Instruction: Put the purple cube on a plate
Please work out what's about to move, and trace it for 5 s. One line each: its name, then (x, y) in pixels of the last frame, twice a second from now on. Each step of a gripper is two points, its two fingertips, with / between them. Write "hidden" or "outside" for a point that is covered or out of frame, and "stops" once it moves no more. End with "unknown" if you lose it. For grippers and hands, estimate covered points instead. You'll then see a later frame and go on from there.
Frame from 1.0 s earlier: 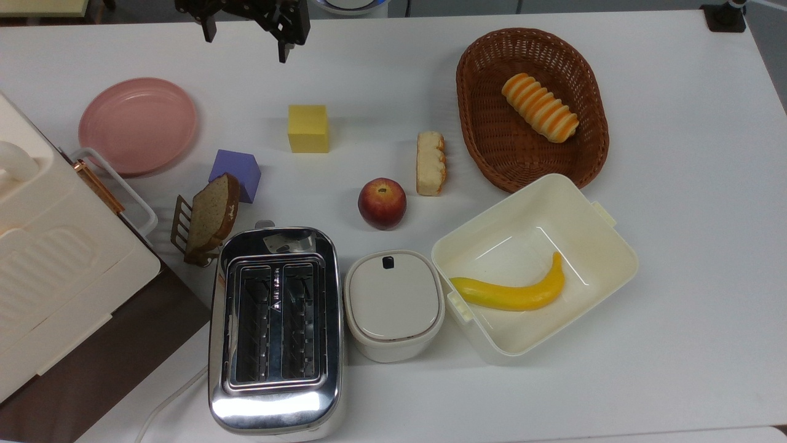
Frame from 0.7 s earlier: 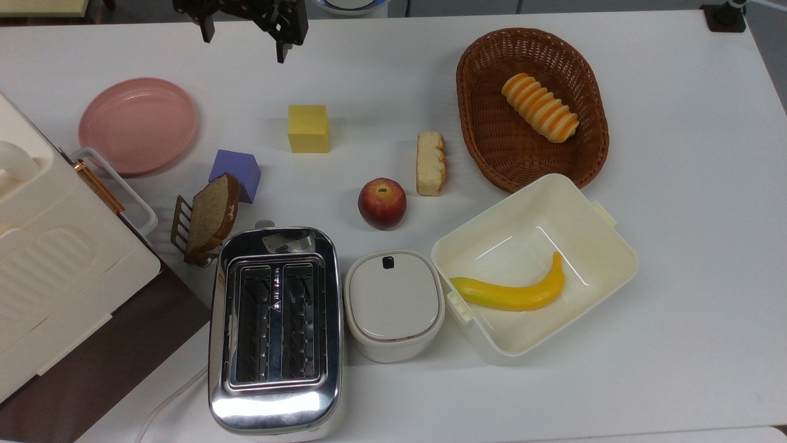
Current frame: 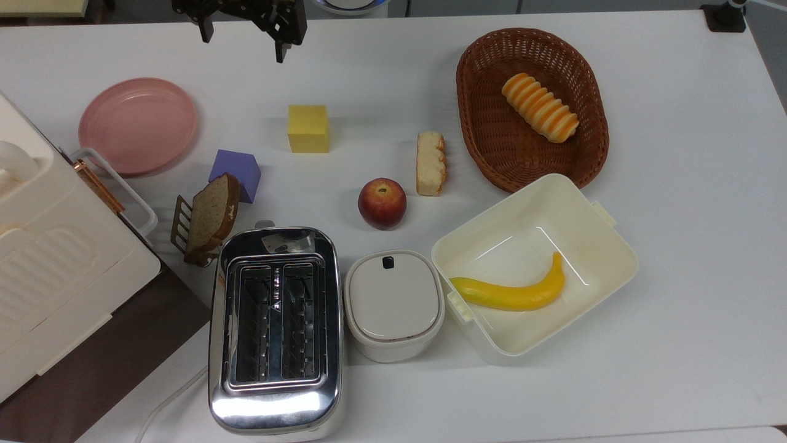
gripper: (211, 37)/(278, 55) (211, 37)/(278, 55) (211, 38)/(278, 55) (212, 38)/(279, 55) (229, 42)/(295, 58) (237, 64)/(300, 80) (224, 131)/(280, 147) (196, 131)/(250, 149) (197, 145)/(251, 160) (198, 146)/(252, 160) (204, 148)/(258, 162)

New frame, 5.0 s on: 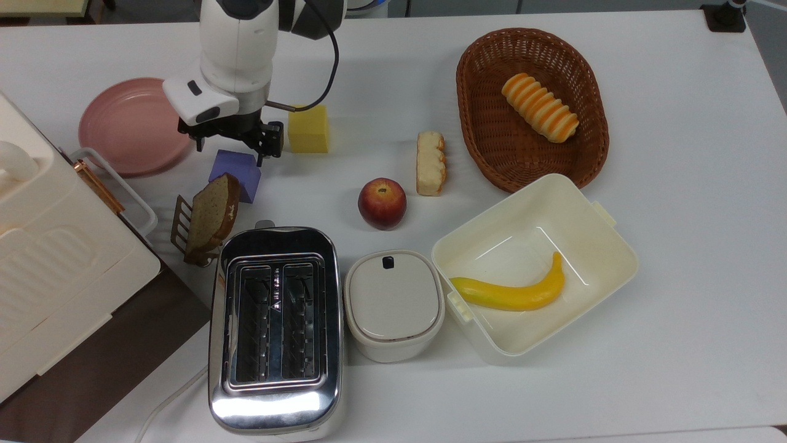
purple cube: (235, 176) (235, 176) (232, 175) (203, 146) (150, 91) (142, 91) (133, 88) (141, 94) (148, 112) stops
gripper: (203, 148)/(257, 162) (212, 165)/(264, 177) (219, 170)/(253, 178) (187, 123)/(221, 135) (133, 76)/(166, 93) (128, 77)/(160, 95) (123, 75)/(154, 93) (106, 63)/(155, 93) (99, 66)/(151, 95) (105, 24)/(163, 54) (221, 25)/(285, 37)

